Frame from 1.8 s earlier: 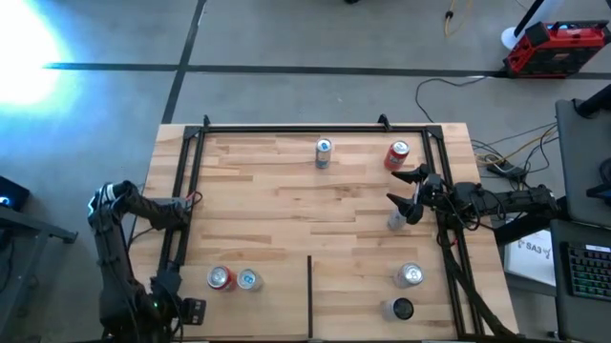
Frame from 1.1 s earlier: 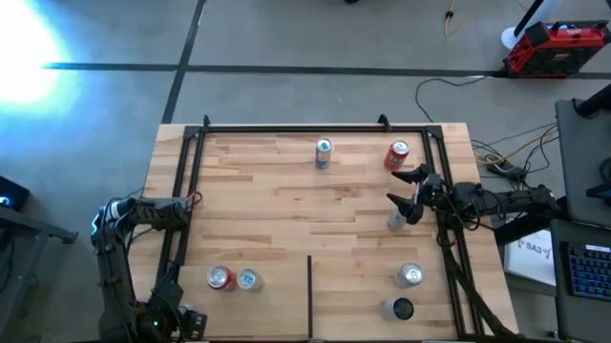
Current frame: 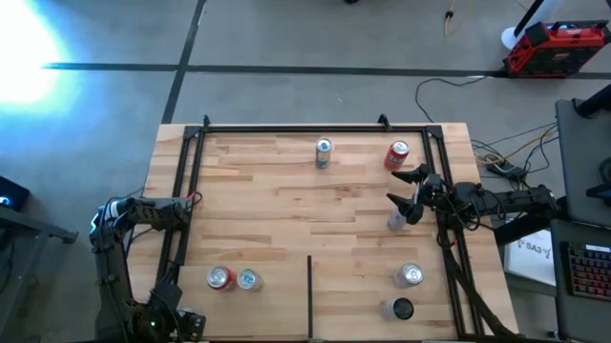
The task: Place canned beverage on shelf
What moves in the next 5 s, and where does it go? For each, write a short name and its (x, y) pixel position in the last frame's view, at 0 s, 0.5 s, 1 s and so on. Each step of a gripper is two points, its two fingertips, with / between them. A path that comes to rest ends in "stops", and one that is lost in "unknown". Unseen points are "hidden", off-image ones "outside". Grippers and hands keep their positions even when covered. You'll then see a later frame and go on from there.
red soda can: (221, 278) (221, 278) (221, 278) hidden hidden hidden hidden hidden hidden hidden (219, 294)
robot's left gripper: (170, 318)/(190, 322) (176, 312)/(196, 317) (191, 287)/(211, 291) (207, 269)/(226, 275) (210, 271)/(227, 276) (210, 271)/(227, 276) (207, 270)/(230, 277) (205, 268)/(228, 275) (210, 272)/(232, 280) (213, 275)/(232, 281) (209, 288)/(227, 295)

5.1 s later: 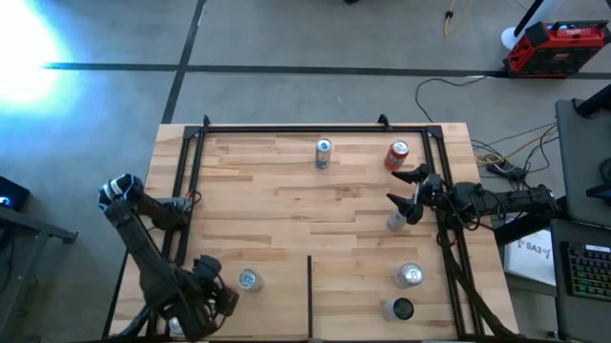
red soda can: (219, 294) (216, 309) (218, 316) (219, 318) (219, 318) (219, 318) (219, 318) (219, 318) (219, 318) (219, 318) hidden
robot's left gripper: (208, 291)/(225, 299) (205, 304)/(222, 315) (210, 310)/(226, 323) (210, 312)/(226, 325) (208, 310)/(228, 326) (225, 288)/(246, 304) (240, 269)/(262, 282) (242, 272)/(257, 280) (242, 281)/(255, 290) (241, 295)/(253, 305) (251, 303)/(264, 315)

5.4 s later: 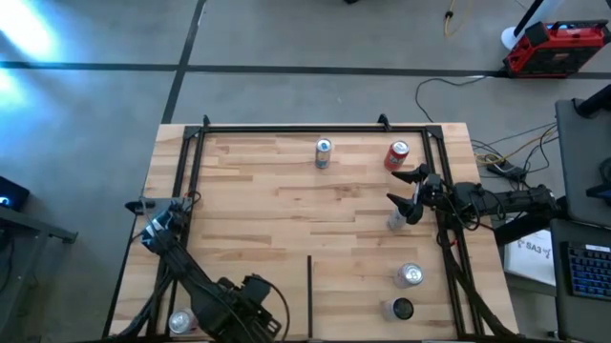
robot's left gripper: (247, 306)/(261, 317) (246, 311)/(259, 323) (248, 310)/(261, 323) (246, 308)/(263, 324) (254, 283)/(273, 303) (285, 237)/(304, 248) (304, 192)/(323, 197) (311, 172)/(329, 175) (326, 162)/(343, 164) (328, 151)/(342, 160) (260, 141)/(277, 151)

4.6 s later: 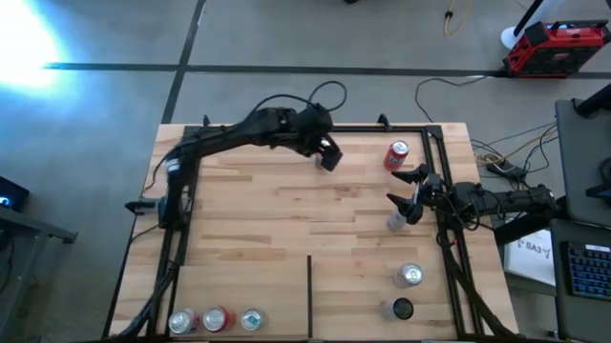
robot's left gripper: (320, 145)/(334, 155) (252, 141)/(268, 151) (247, 148)/(259, 157) (232, 146)/(244, 156) (221, 147)/(233, 158) (225, 160)/(234, 168) stops
robot's right gripper: (386, 195)/(390, 175) (386, 195)/(390, 175) (386, 195)/(390, 175) (386, 195)/(390, 175) (386, 195)/(390, 175) (386, 195)/(390, 175) (386, 195)/(390, 175) (386, 195)/(390, 175) (386, 193)/(392, 172) (393, 175)/(407, 164) (400, 169)/(422, 176)

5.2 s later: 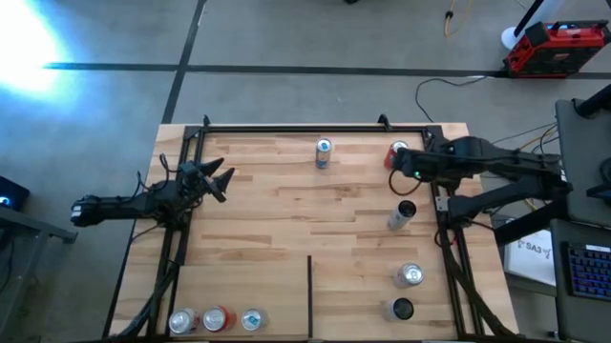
robot's right gripper: (398, 165)/(420, 173) (391, 160)/(413, 171) (382, 165)/(405, 176) (390, 186)/(414, 195) (395, 205)/(422, 210) (390, 214)/(416, 216) (387, 216)/(408, 218) (384, 218)/(399, 216) (372, 221)/(382, 211) (351, 223)/(356, 209) (333, 224)/(336, 209)

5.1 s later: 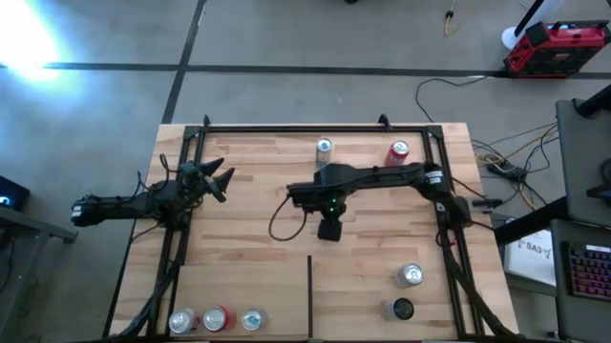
robot's right gripper: (330, 227)/(332, 211) (318, 232)/(317, 216) (315, 233)/(310, 217) (311, 236)/(304, 216) (315, 231)/(319, 208) (325, 222)/(341, 207) (368, 231)/(390, 228) (383, 259)/(405, 267) (396, 267)/(418, 279) (401, 275)/(424, 288) (396, 275)/(417, 285)

